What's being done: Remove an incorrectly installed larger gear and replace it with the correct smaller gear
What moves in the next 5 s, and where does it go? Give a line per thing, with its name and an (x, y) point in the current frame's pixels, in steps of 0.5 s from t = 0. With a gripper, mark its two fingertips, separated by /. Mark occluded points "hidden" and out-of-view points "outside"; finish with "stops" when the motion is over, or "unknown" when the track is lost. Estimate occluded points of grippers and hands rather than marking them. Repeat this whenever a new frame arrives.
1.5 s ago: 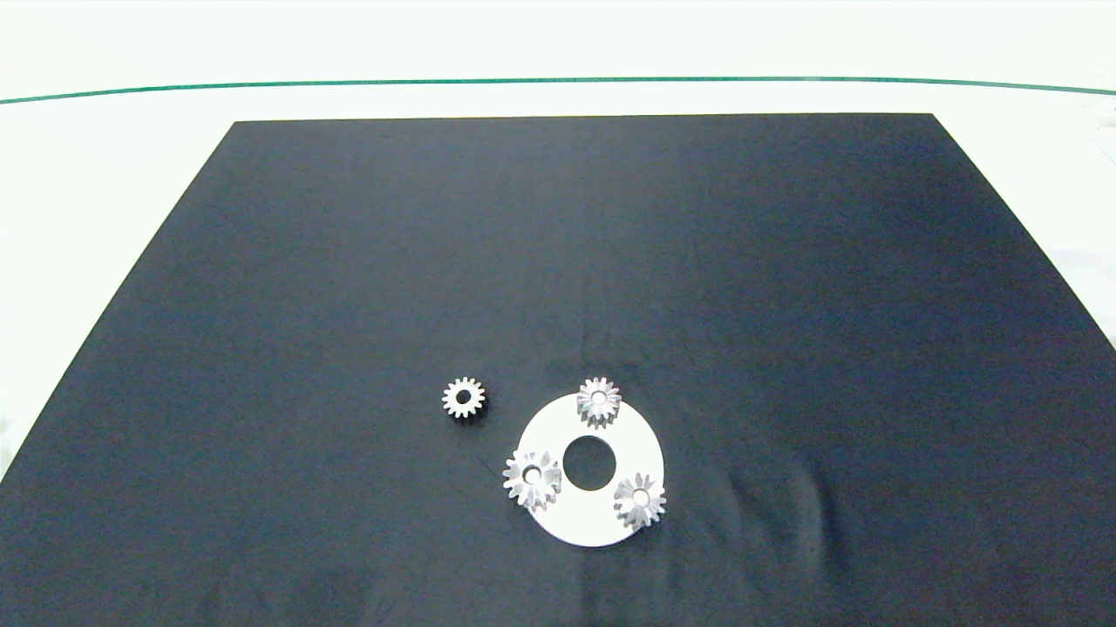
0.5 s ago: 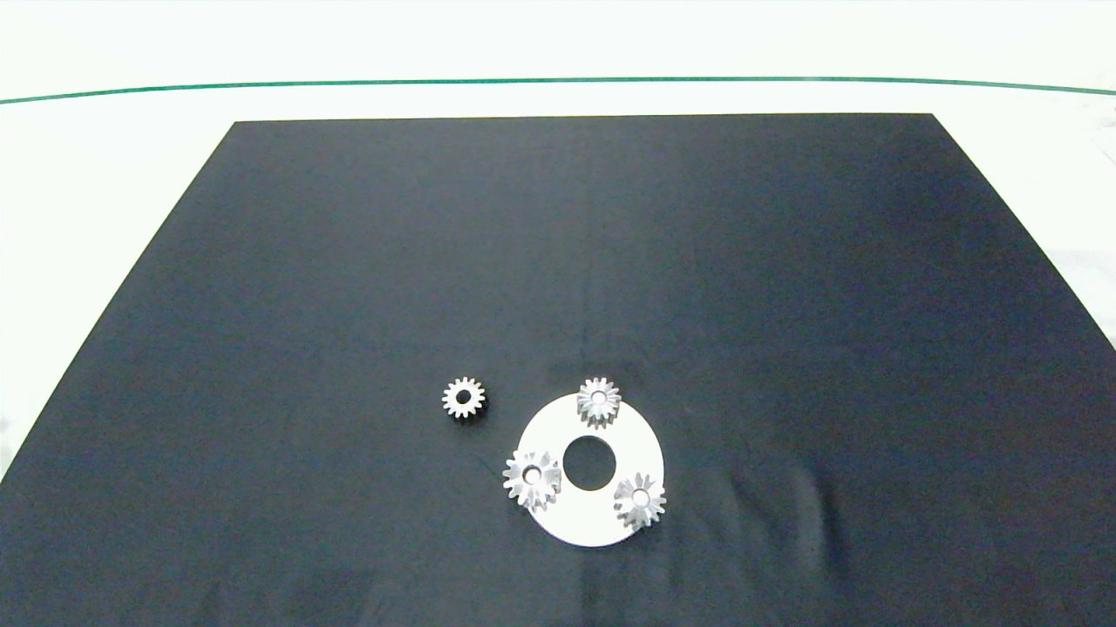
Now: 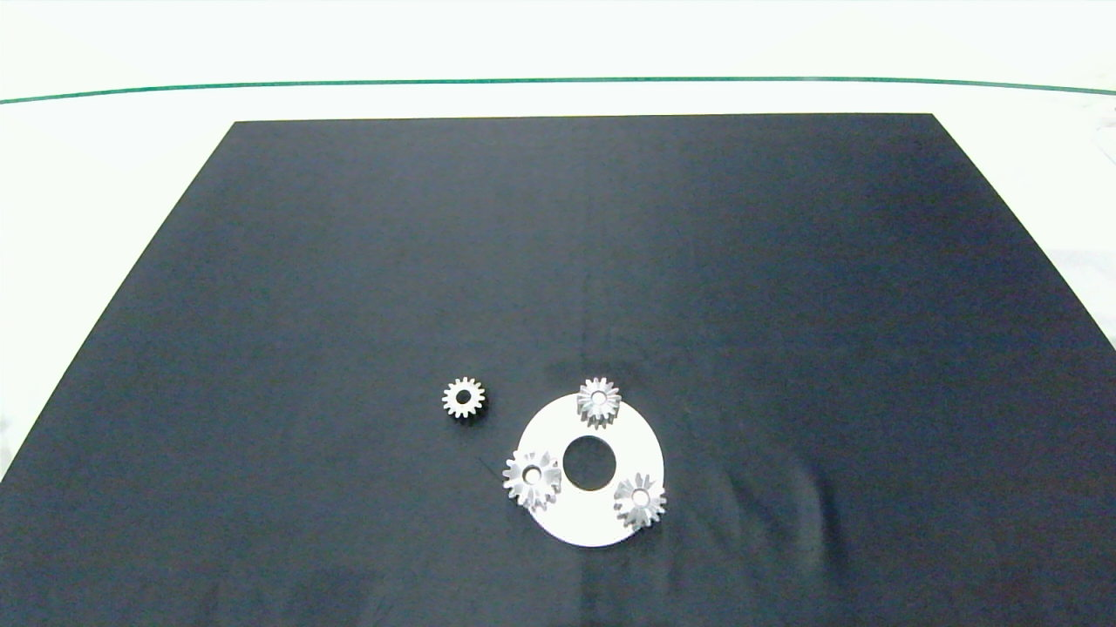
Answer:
robot's left gripper: outside outside outside outside/(21, 521) (236, 354)/(323, 453) (450, 385)/(530, 471) (481, 419)/(557, 508) (494, 439)/(565, 529) (495, 427)/(561, 505) (498, 440)/(552, 506) (505, 448)/(548, 501)
robot's right gripper: outside outside outside outside outside outside outside (1114, 372)/outside (1112, 374)/outside (1103, 373)/outside (1094, 374)/outside

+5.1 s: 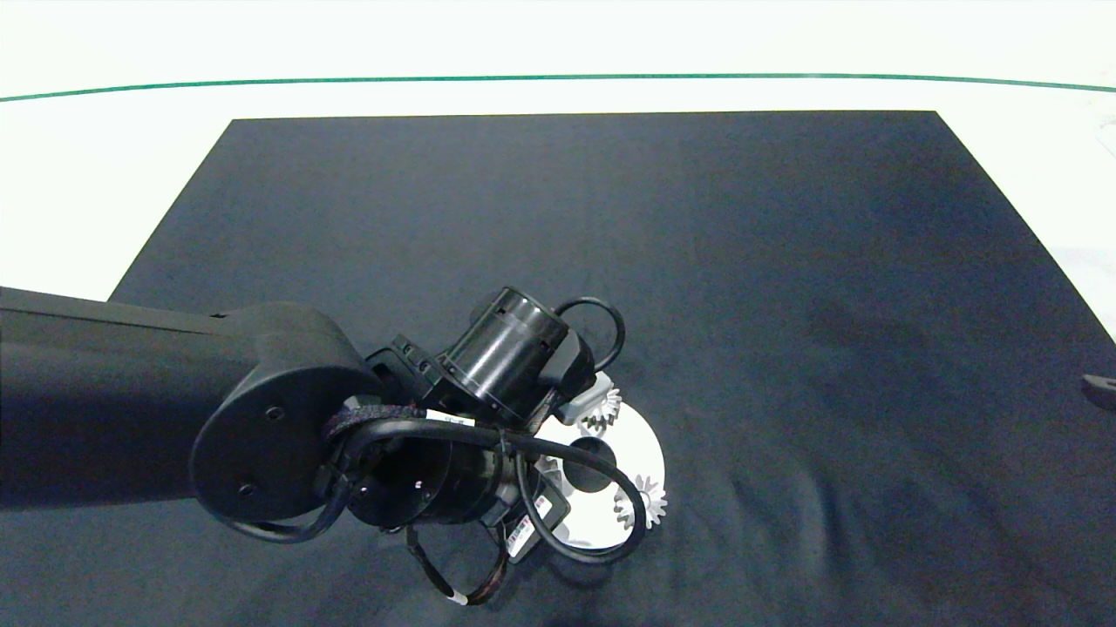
robot's left gripper: (506, 449)/(547, 501) (516, 456)/(548, 494) (524, 461)/(545, 486) (519, 457)/(535, 476) (505, 455)/(521, 474) (508, 443)/(525, 461) (487, 407)/(569, 482) (483, 415)/(573, 473) (484, 431)/(579, 483) stops
robot's right gripper: (1094, 374)/outside (1094, 374)/outside (1093, 375)/outside (1091, 375)/outside (1083, 376)/outside (997, 396)/(1090, 325) (957, 410)/(1043, 342) stops

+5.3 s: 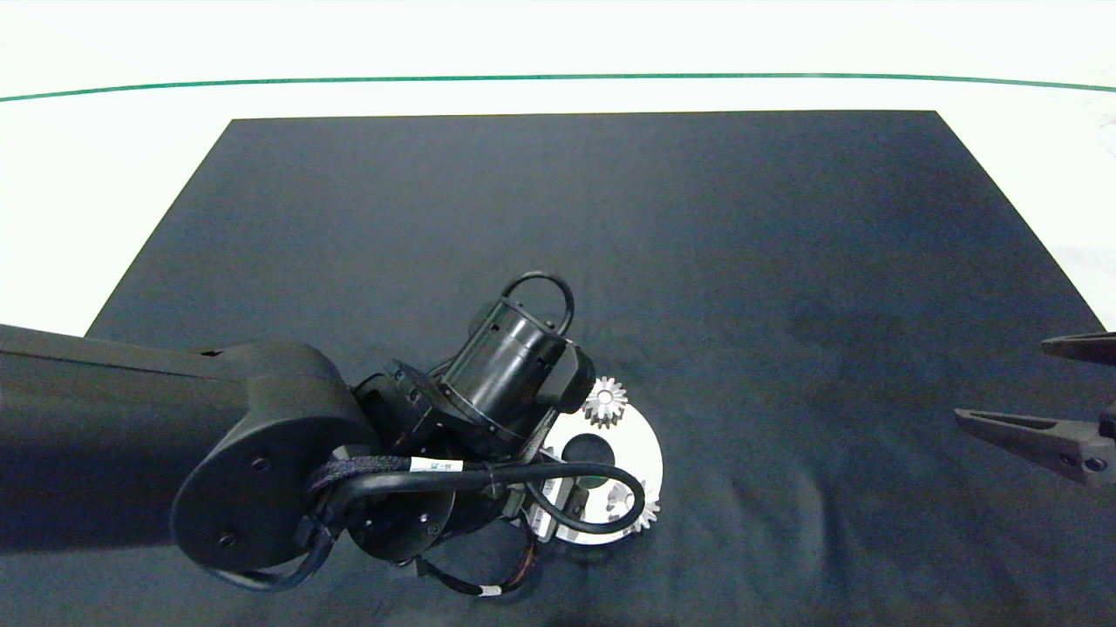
robot's left gripper: (488, 437)/(571, 481) (495, 443)/(563, 480) (508, 448)/(562, 477) (514, 452)/(554, 474) (521, 455)/(547, 469) (530, 457)/(543, 463) (520, 452)/(533, 459) (514, 442)/(527, 449) (447, 405)/(553, 453) (379, 401)/(503, 454) (444, 418)/(562, 475)
robot's right gripper: (960, 407)/(1047, 340) (959, 407)/(1046, 340) (952, 360)/(1045, 298) (955, 408)/(1041, 342) (955, 408)/(1041, 342) (955, 408)/(1041, 342) (955, 409)/(1041, 342) (954, 409)/(1041, 343) (962, 405)/(1050, 339) (988, 390)/(1081, 325) (995, 385)/(1073, 313)

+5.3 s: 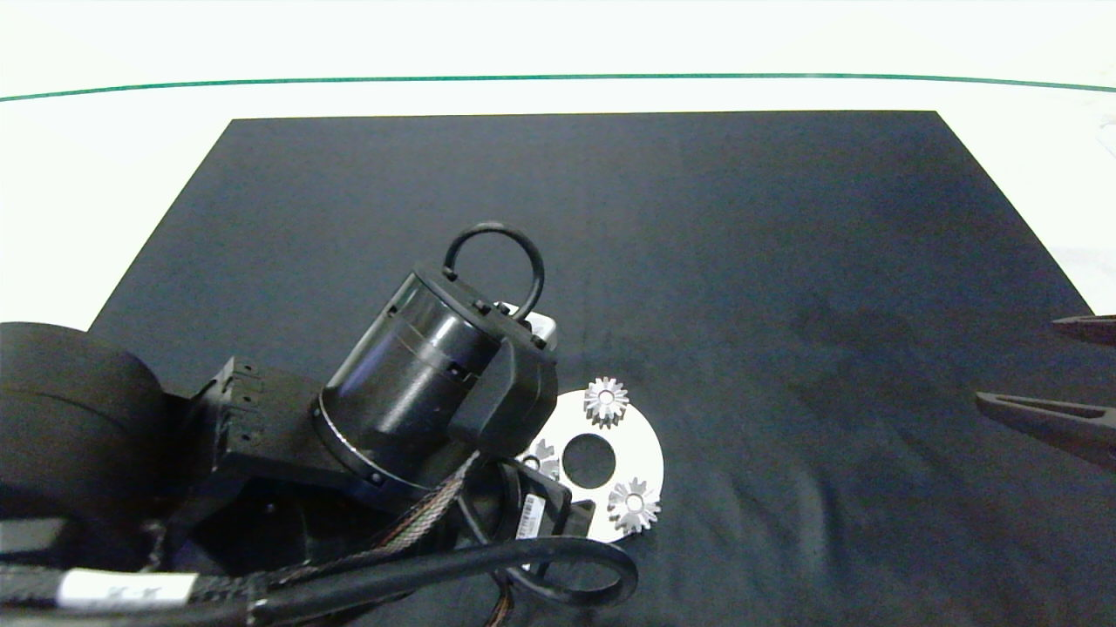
robot's left gripper: (473, 437)/(584, 495) (489, 439)/(595, 491) (488, 439)/(590, 487) (493, 442)/(593, 490) (491, 437)/(589, 480) (479, 432)/(574, 474) (483, 438)/(566, 477) (490, 443)/(558, 475) (495, 446)/(550, 472) (502, 448)/(543, 468) (497, 442)/(540, 463)
robot's right gripper: (982, 391)/(1059, 321) (975, 394)/(1051, 325) (969, 402)/(1044, 330) (966, 406)/(1040, 334) (961, 411)/(1032, 336) (958, 412)/(1029, 337) (956, 413)/(1026, 338) (950, 414)/(1020, 338) (946, 418)/(1014, 341) (945, 418)/(1013, 341) (940, 425)/(1006, 346)

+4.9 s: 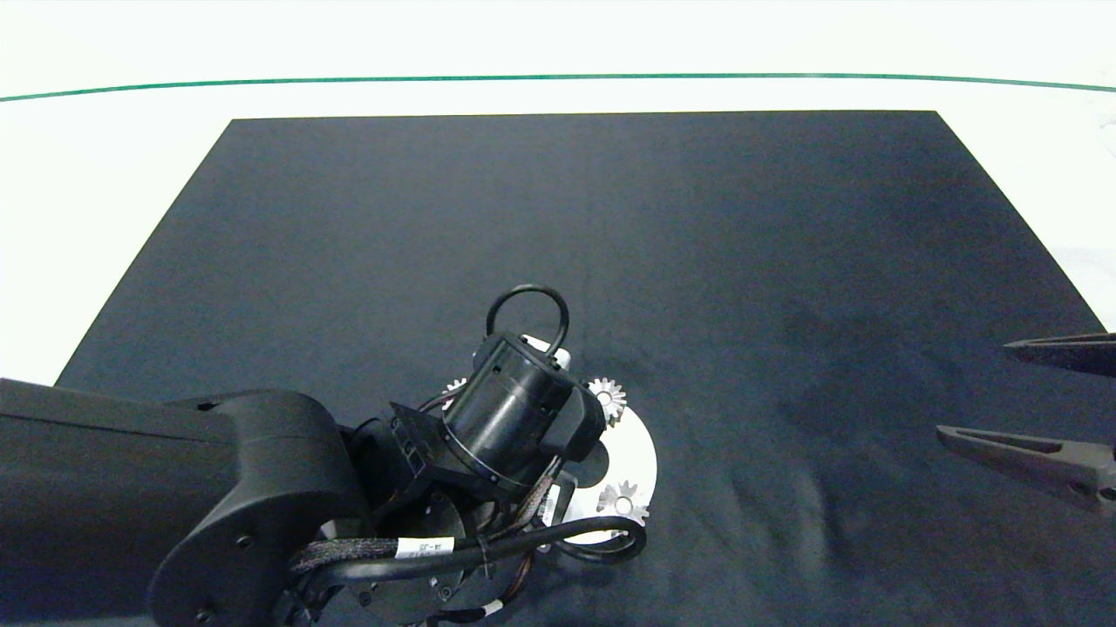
large silver gear: hidden (476, 423) (409, 386) hidden hidden hidden hidden hidden hidden hidden hidden
robot's left gripper: (499, 446)/(541, 467) (489, 426)/(533, 447) (377, 373)/(420, 392) (351, 368)/(392, 382) (326, 337)/(418, 362) (335, 315)/(434, 339) (408, 362)/(507, 393) (422, 369)/(514, 395) (412, 366)/(504, 390) (400, 372)/(485, 396) (403, 374)/(473, 394)
robot's right gripper: (942, 423)/(1008, 344) (937, 425)/(1002, 345) (936, 424)/(1002, 345) (932, 431)/(995, 350) (929, 435)/(991, 352) (928, 437)/(990, 354) (927, 439)/(988, 355) (926, 440)/(987, 355) (926, 440)/(987, 356) (923, 446)/(982, 360) (922, 449)/(980, 361)

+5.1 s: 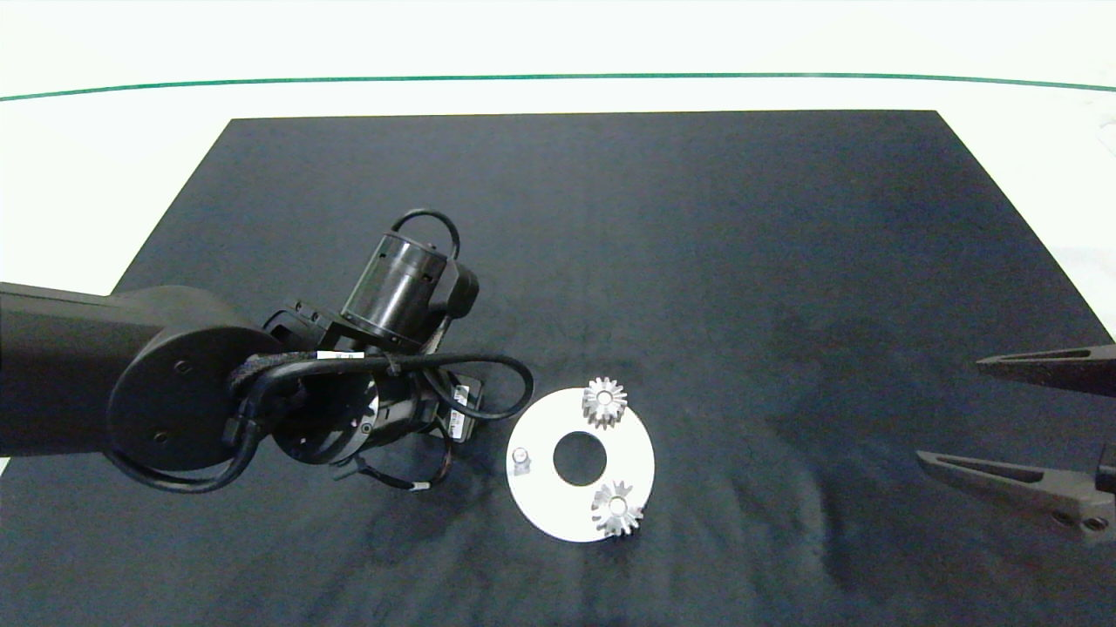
robot's left gripper: (403, 376)/(469, 395) (408, 382)/(461, 398) (417, 387)/(455, 399) (431, 393)/(455, 401) (443, 399)/(454, 403) (445, 399)/(456, 403) (403, 379)/(507, 419) (398, 381)/(498, 417) (401, 384)/(495, 415) (398, 381)/(489, 406) (400, 385)/(482, 408)
robot's right gripper: (921, 449)/(980, 361) (921, 450)/(980, 362) (918, 454)/(976, 365) (915, 456)/(973, 367) (912, 450)/(971, 361) (908, 441)/(973, 357) (906, 430)/(973, 347) (906, 443)/(971, 359) (903, 449)/(966, 363) stops

